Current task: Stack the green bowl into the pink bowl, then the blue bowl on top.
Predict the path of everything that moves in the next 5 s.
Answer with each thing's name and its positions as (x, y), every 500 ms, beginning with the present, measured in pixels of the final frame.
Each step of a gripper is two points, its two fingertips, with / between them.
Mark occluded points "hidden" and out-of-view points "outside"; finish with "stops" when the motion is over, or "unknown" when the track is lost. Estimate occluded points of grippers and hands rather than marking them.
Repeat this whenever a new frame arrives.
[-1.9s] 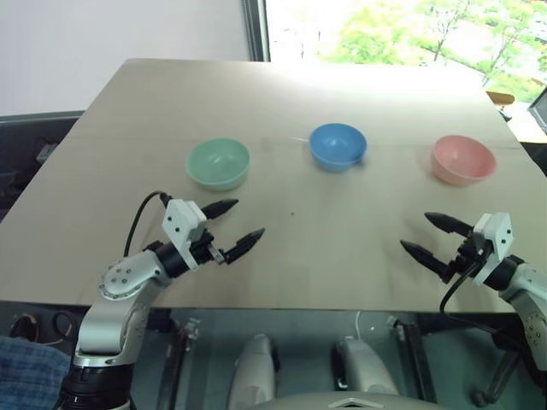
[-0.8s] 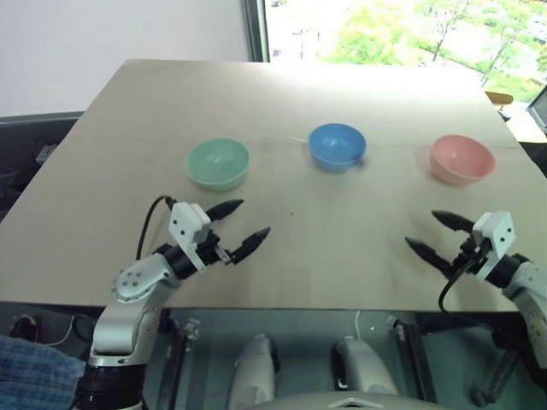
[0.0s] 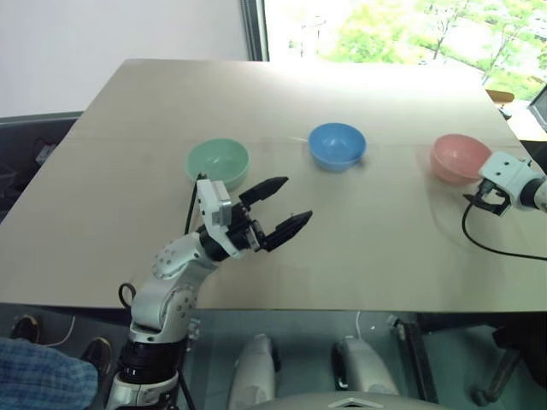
pink bowl: (462, 160) (470, 156) (461, 157) (394, 177) (341, 205) (324, 214) stops
left gripper: (288, 178)/(313, 211) (291, 180)/(317, 214) (291, 180)/(316, 214) (282, 179)/(305, 214) (279, 181)/(302, 215) (279, 180)/(302, 214) (275, 168)/(299, 199) (245, 162)/(274, 186) (221, 164)/(255, 188) (214, 167)/(251, 190) (229, 172)/(244, 181)
right gripper: (484, 167)/(462, 195) (476, 169)/(465, 184) (459, 174)/(453, 182) (399, 196)/(391, 206) (354, 223)/(349, 232) (335, 218)/(342, 252) (369, 184)/(363, 221) (414, 170)/(400, 209) (435, 163)/(418, 206) (437, 162)/(419, 208) (433, 166)/(415, 213)

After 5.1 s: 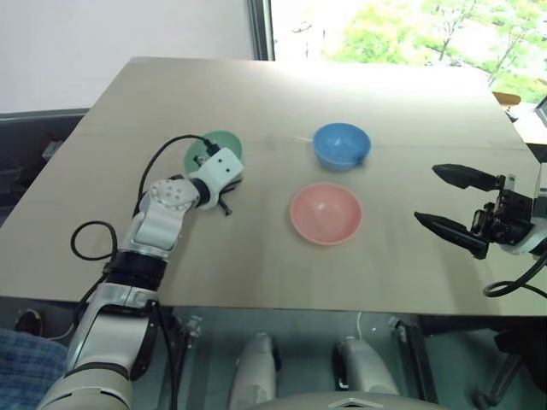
pink bowl: (324, 214) (328, 214) (328, 214) (328, 214) (324, 214) (323, 214) (321, 214) (315, 215) (306, 218) stops
green bowl: (214, 158) (288, 135) (330, 189) (329, 210) (325, 209) (324, 209) (321, 210) (315, 211) (306, 214) stops
blue bowl: (341, 147) (344, 147) (344, 147) (344, 147) (338, 146) (337, 146) (329, 145) (318, 146) (319, 146) (331, 131) (338, 125)
left gripper: (233, 173)/(243, 179) (298, 161)/(305, 168) (326, 213)/(323, 228) (339, 200)/(321, 247) (263, 140)/(285, 173) (216, 151)/(247, 173) (214, 160)/(246, 180) (215, 173)/(246, 193) (218, 174)/(248, 195) (223, 172)/(253, 194) (242, 160)/(268, 187)
right gripper: (432, 167)/(414, 214) (425, 172)/(408, 218) (422, 174)/(405, 221) (422, 174)/(406, 221) (419, 161)/(402, 202) (374, 148)/(367, 182) (348, 147)/(355, 177) (335, 148)/(342, 176) (332, 160)/(331, 170) (336, 157)/(334, 164) (347, 153)/(343, 162)

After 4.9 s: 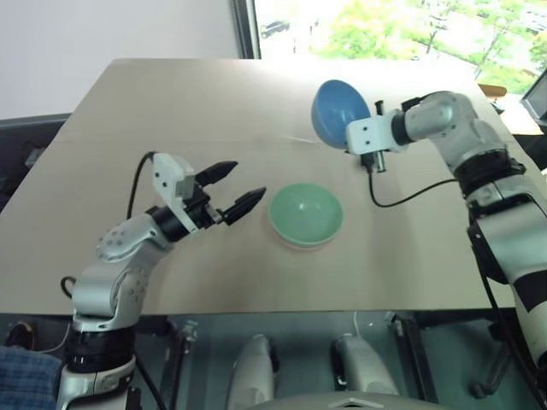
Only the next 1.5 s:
blue bowl: (341, 115) (326, 162) (318, 198) (316, 207)
left gripper: (238, 162)/(266, 188) (258, 152)/(276, 184) (251, 157)/(264, 193) (241, 175)/(254, 210)
right gripper: (349, 144)/(344, 152) (341, 189)/(338, 201) (332, 195)/(346, 237) (365, 175)/(365, 222)

